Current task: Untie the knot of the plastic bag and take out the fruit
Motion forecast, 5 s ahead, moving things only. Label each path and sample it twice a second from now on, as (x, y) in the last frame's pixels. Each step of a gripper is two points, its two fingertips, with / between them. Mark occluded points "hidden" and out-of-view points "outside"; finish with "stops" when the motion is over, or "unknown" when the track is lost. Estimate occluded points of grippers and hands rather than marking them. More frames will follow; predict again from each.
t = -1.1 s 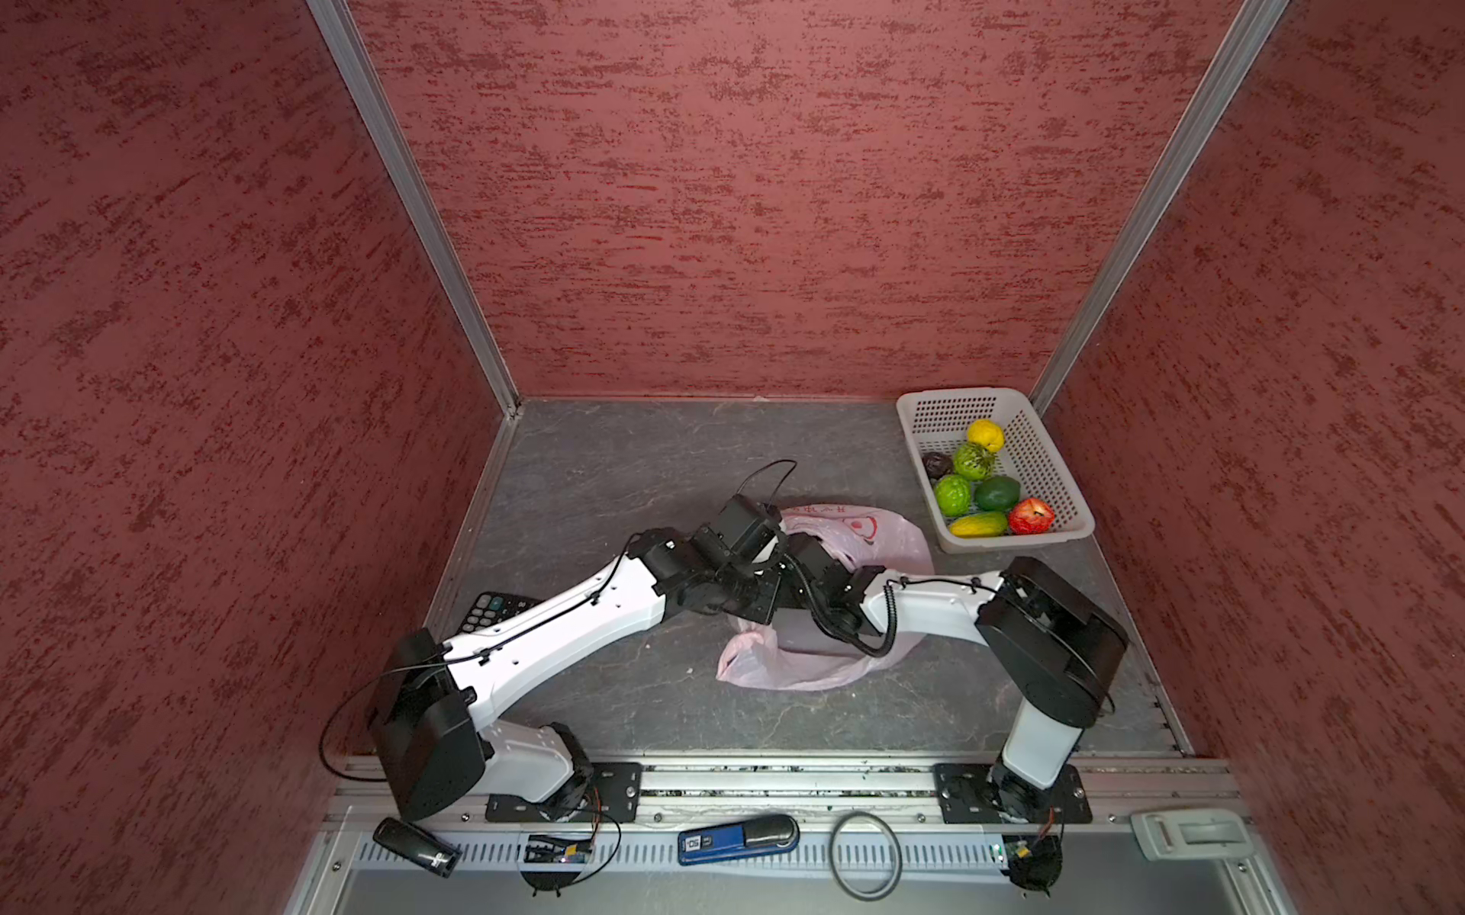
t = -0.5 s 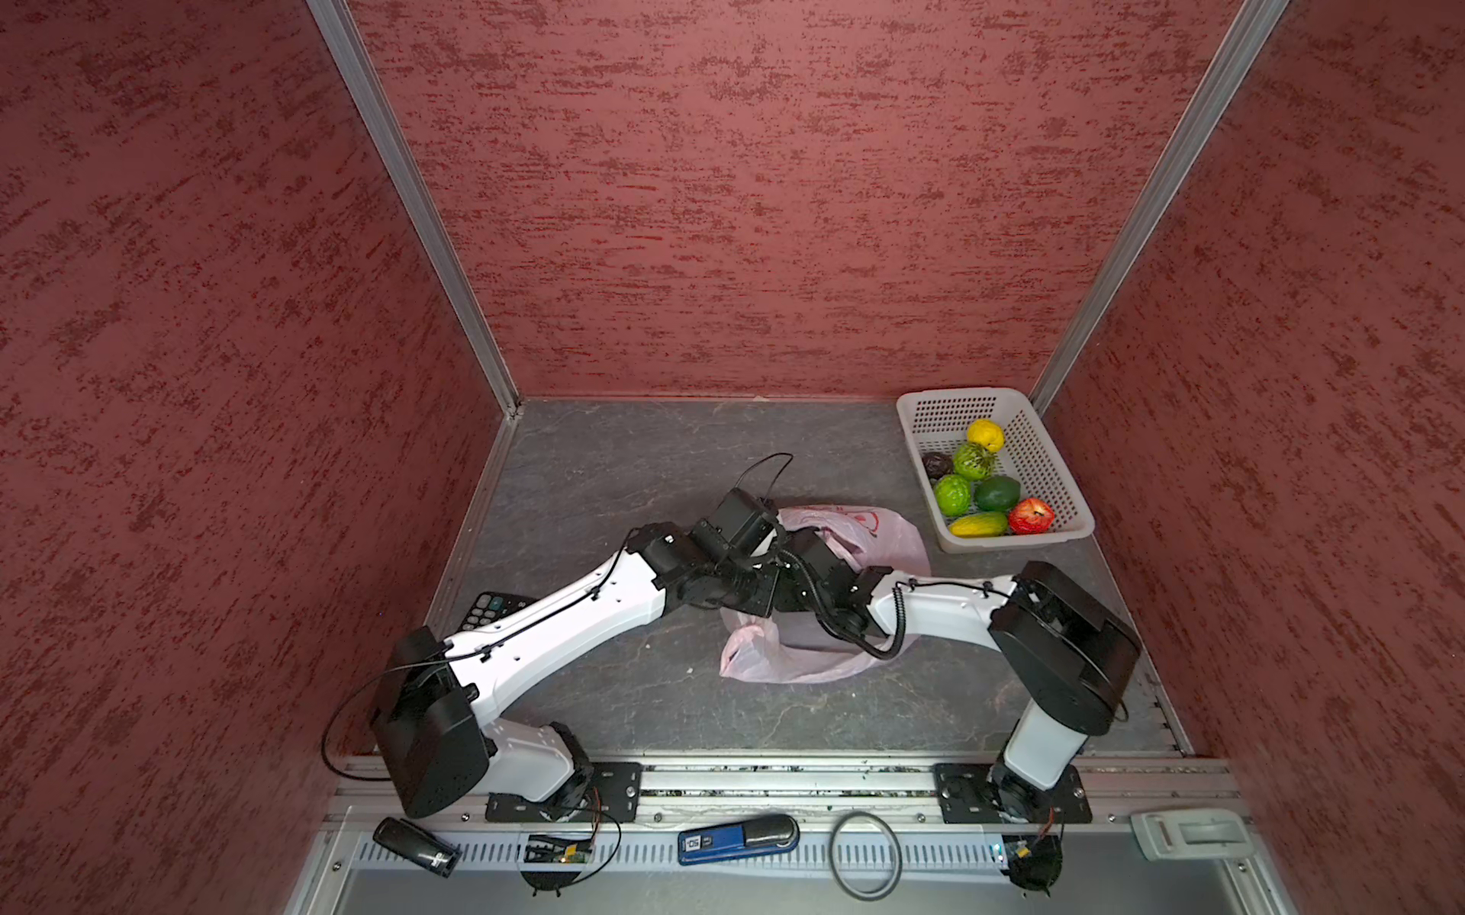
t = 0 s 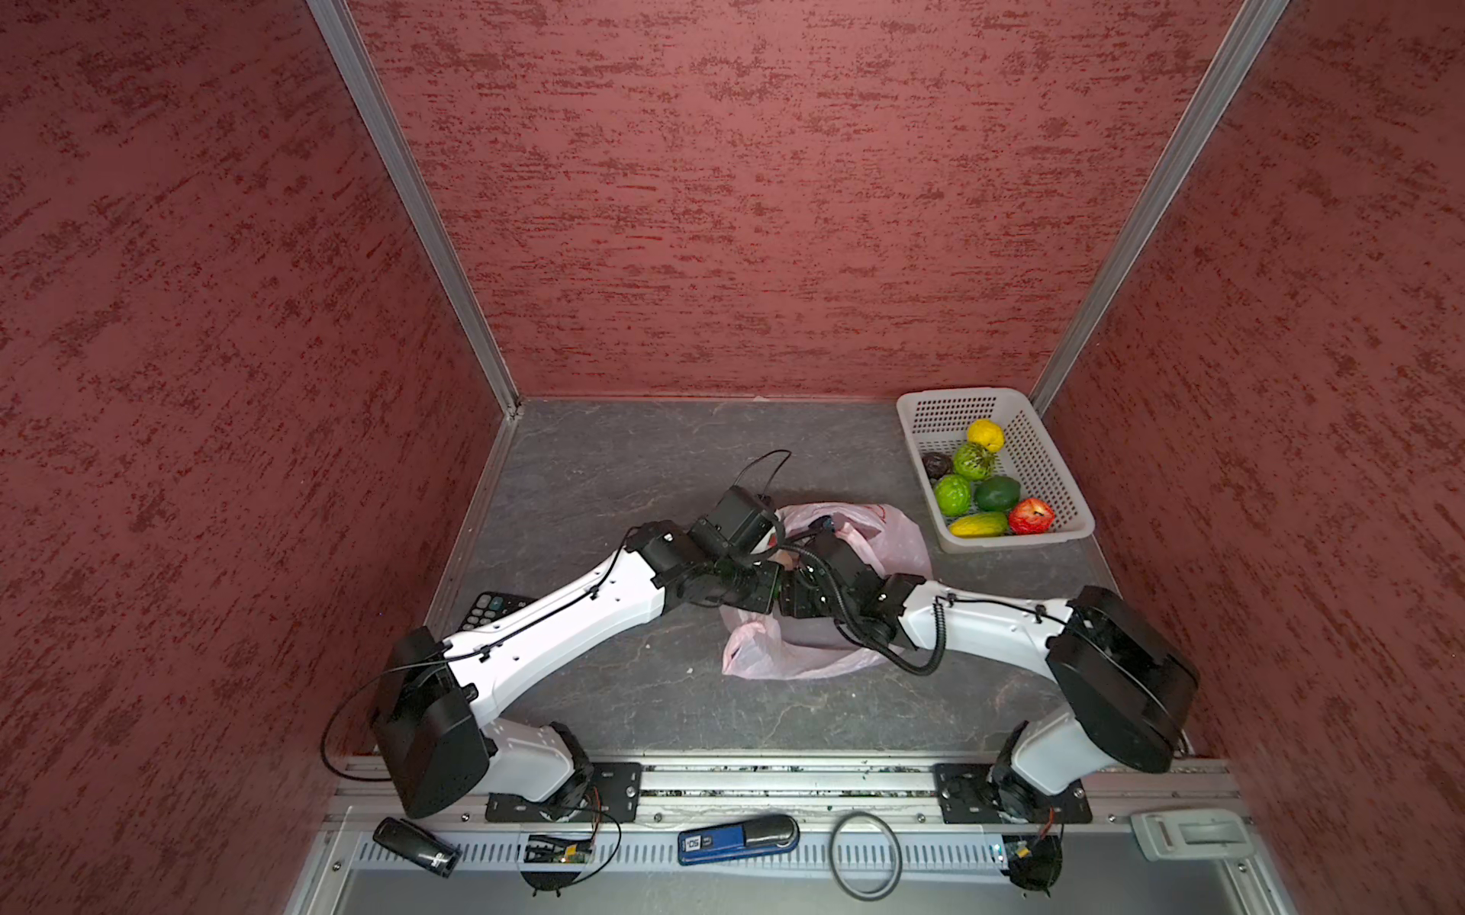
pink plastic bag: (826, 590) (820, 581) (821, 581) (823, 581) (824, 581) (825, 579) (829, 578) (828, 576) (826, 574) (822, 569) (821, 555)
beige round fruit: hidden hidden hidden hidden (796, 570) (807, 528) (854, 463) (956, 438) (996, 462) (1007, 467) (1000, 478)
robot's left gripper: (770, 591)/(771, 591) (762, 589)/(763, 589) (770, 591)/(771, 592) (765, 583)/(766, 584) (764, 582)/(765, 583) (763, 579)/(764, 579) (763, 578)/(763, 578) (760, 575)/(761, 575) (756, 570)/(757, 570) (754, 569)/(755, 569) (752, 546)/(753, 546)
robot's right gripper: (775, 587)/(811, 585) (750, 557)/(789, 558) (763, 567)/(792, 567) (776, 579)/(804, 576) (776, 587)/(803, 579) (789, 529)/(817, 523) (828, 464)/(856, 465) (945, 421)/(971, 435) (987, 437)/(1013, 453) (995, 432)/(1032, 454) (997, 441)/(1034, 466)

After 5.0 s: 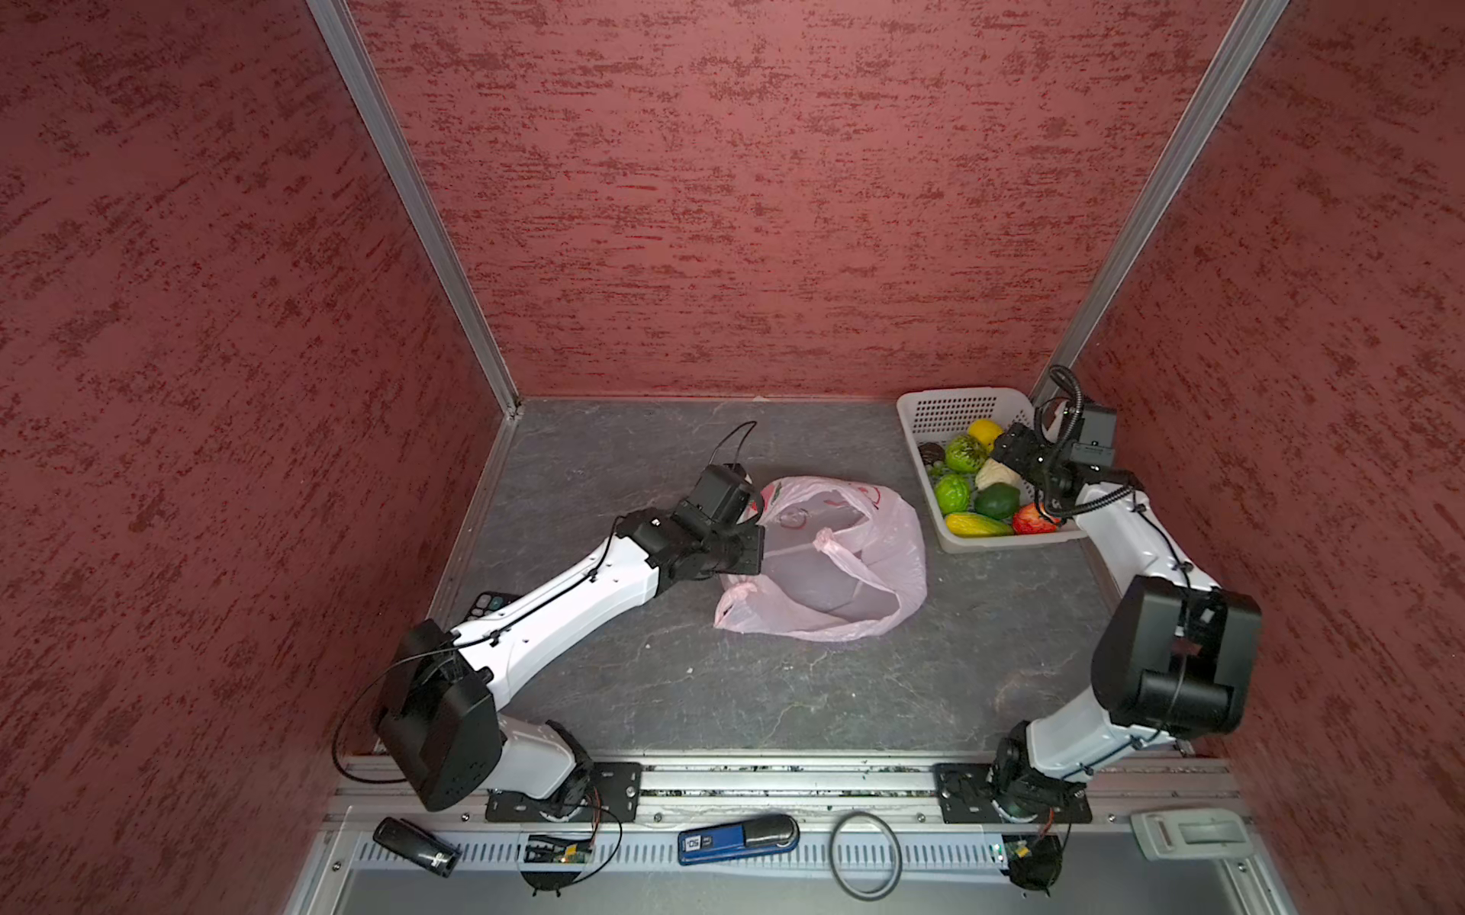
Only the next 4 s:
pink plastic bag: (822, 558) (813, 503) (813, 480) stops
robot's left gripper: (752, 550)/(753, 550) (749, 506)/(750, 506) (744, 487)/(765, 486) (721, 483)/(773, 485) (637, 522)/(693, 527) (567, 524)/(625, 521) (570, 514)/(625, 511) (573, 513)/(627, 511) unknown
robot's right gripper: (997, 439)/(1035, 463) (969, 486)/(1007, 510) (963, 503)/(1001, 527) (958, 502)/(1001, 525) (955, 494)/(1007, 507) stops

